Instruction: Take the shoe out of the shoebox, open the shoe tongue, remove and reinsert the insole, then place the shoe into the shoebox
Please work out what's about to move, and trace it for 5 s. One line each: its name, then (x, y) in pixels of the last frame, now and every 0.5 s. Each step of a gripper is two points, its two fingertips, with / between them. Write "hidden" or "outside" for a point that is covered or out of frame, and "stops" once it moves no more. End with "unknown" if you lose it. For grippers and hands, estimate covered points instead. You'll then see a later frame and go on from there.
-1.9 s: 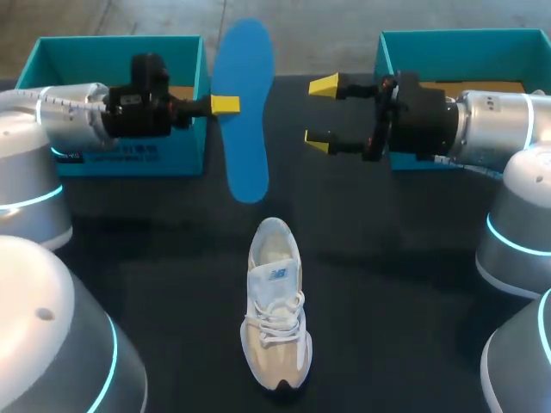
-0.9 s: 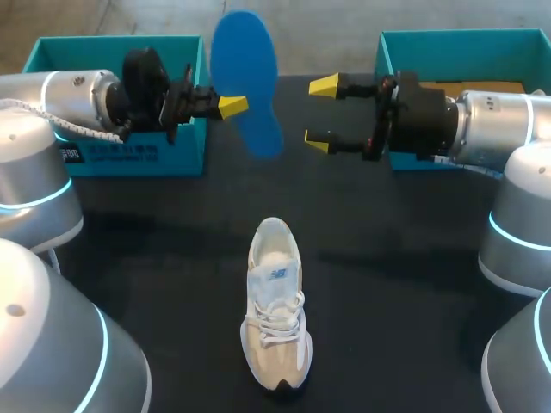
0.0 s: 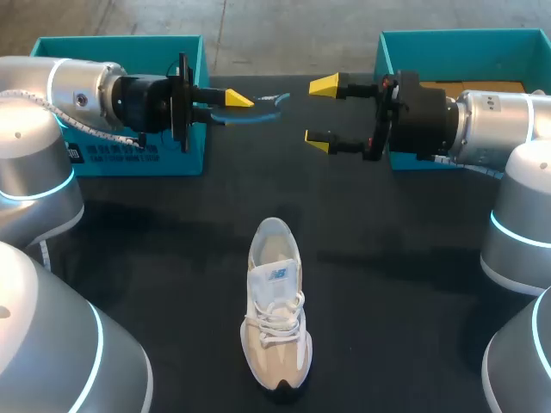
black and blue insole: (251, 109) (253, 119) (256, 120) (258, 121) (258, 122) (259, 123) (263, 123) (267, 122) (271, 122) (273, 121) (276, 121)
robot's left gripper: (251, 107)/(251, 110) (253, 109)/(253, 112) (257, 110)/(257, 112) (259, 110)/(259, 112) (259, 110)/(258, 112) (258, 112)/(258, 115) (264, 110)/(264, 113) (266, 111)/(266, 113) (270, 111)/(270, 113) (273, 110)/(273, 112) (275, 111)/(275, 113)
robot's right gripper: (309, 91)/(306, 133) (308, 91)/(305, 133) (308, 91)/(305, 133) (308, 91)/(305, 133) (307, 92)/(304, 134) (292, 94)/(294, 136) (282, 102)/(286, 140) (272, 114)/(276, 138) (267, 121)/(270, 138) (268, 125)/(271, 139) (268, 128)/(271, 138)

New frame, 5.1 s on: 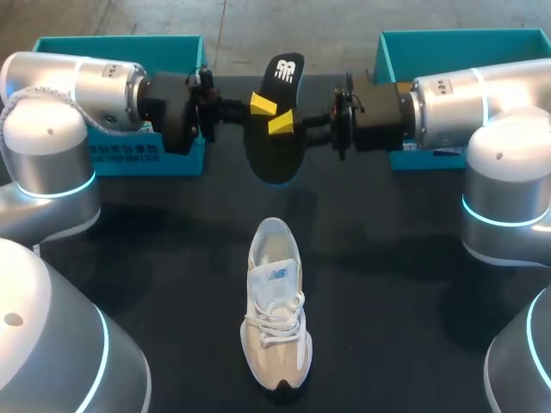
black and blue insole: (276, 121) (276, 123) (278, 124) (282, 122) (286, 119) (288, 118) (288, 119) (288, 125) (289, 135) (291, 140) (292, 144)
robot's left gripper: (275, 111)/(275, 113) (276, 112)/(276, 114) (276, 111)/(276, 117) (266, 95)/(265, 132) (225, 104)/(218, 146) (211, 114)/(197, 155) (211, 114)/(197, 155) (216, 130)/(194, 171) (218, 158)/(191, 200) (221, 173)/(195, 215) (221, 174)/(195, 217)
robot's right gripper: (268, 130)/(270, 138) (269, 132)/(270, 135) (271, 134)/(271, 136) (278, 133)/(279, 134) (283, 137)/(284, 138) (283, 136)/(283, 137) (283, 136)/(284, 137) (283, 145)/(284, 145) (283, 160)/(284, 160) (287, 169)/(287, 169) (286, 170)/(286, 170)

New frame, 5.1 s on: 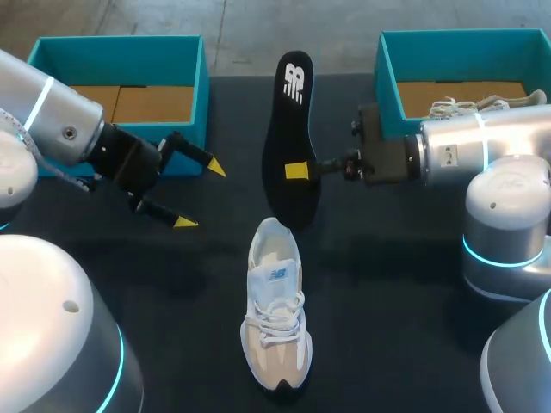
black and blue insole: (292, 145) (286, 154) (276, 164) (274, 166) (272, 168) (271, 170) (271, 173) (273, 177) stops
robot's left gripper: (221, 177)/(197, 220) (229, 188)/(205, 229) (236, 195)/(212, 234) (237, 203)/(213, 242) (239, 207)/(215, 245) (240, 210)/(216, 247) (240, 210)/(216, 247) (242, 218)/(219, 255) (246, 217)/(222, 252) (249, 221)/(226, 258) (247, 223)/(225, 259)
robot's right gripper: (286, 172)/(286, 172) (281, 182)/(281, 181) (271, 192)/(271, 191) (267, 192)/(267, 191) (266, 196)/(266, 195) (265, 199)/(265, 198) (265, 200)/(265, 199) (267, 205)/(267, 204) stops

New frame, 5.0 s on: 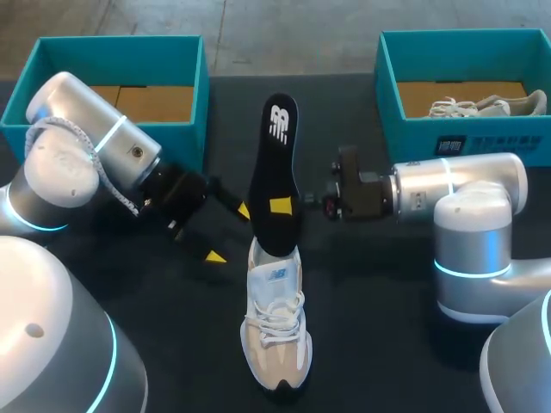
black and blue insole: (276, 179) (274, 180) (271, 182) (271, 186) (272, 190) (272, 194) (273, 198) (273, 200) (272, 203) (271, 205) (271, 207)
robot's right gripper: (270, 206)/(270, 205) (268, 207)/(268, 207) (265, 209)/(266, 208) (264, 212)/(265, 211) (265, 215)/(265, 215) (266, 221)/(266, 220) (267, 225)/(267, 225) (267, 228)/(267, 227) (266, 230)/(267, 230) stops

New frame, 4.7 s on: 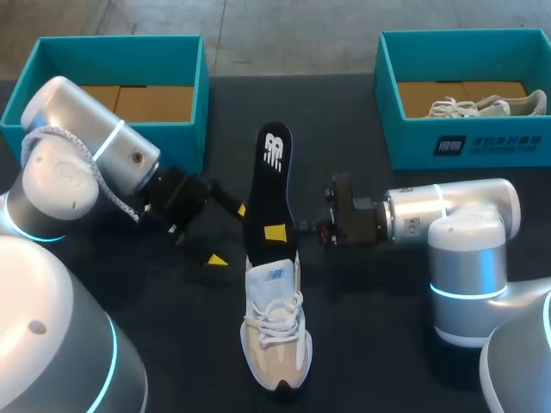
black and blue insole: (271, 206) (272, 208) (272, 211) (272, 213) (272, 216) (272, 219) (272, 223) (272, 227) (270, 233) (269, 237) (269, 238)
robot's right gripper: (265, 233)/(265, 233) (265, 235)/(265, 234) (266, 238)/(266, 237) (266, 239)/(266, 239) (266, 243)/(267, 242) (266, 246)/(266, 245) (266, 250)/(266, 250) (267, 255)/(267, 255) (266, 263)/(266, 262) (265, 267)/(266, 266) (266, 268)/(266, 267)

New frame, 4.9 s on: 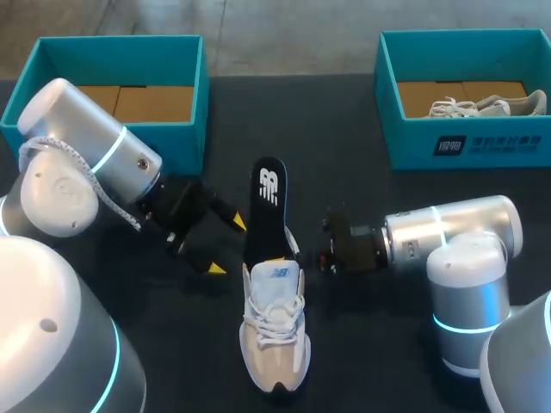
black and blue insole: (269, 238) (268, 236) (271, 235) (272, 235) (271, 235) (270, 236) (272, 242) (272, 246) (273, 248) stops
robot's right gripper: (266, 268)/(266, 268) (265, 265)/(265, 265) (263, 263)/(264, 260) (261, 257)/(262, 253) (259, 252)/(261, 249) (259, 250)/(260, 249) (262, 257)/(262, 256) (262, 266)/(263, 266) (263, 267)/(263, 267) (262, 258)/(264, 255) (261, 249)/(263, 245)

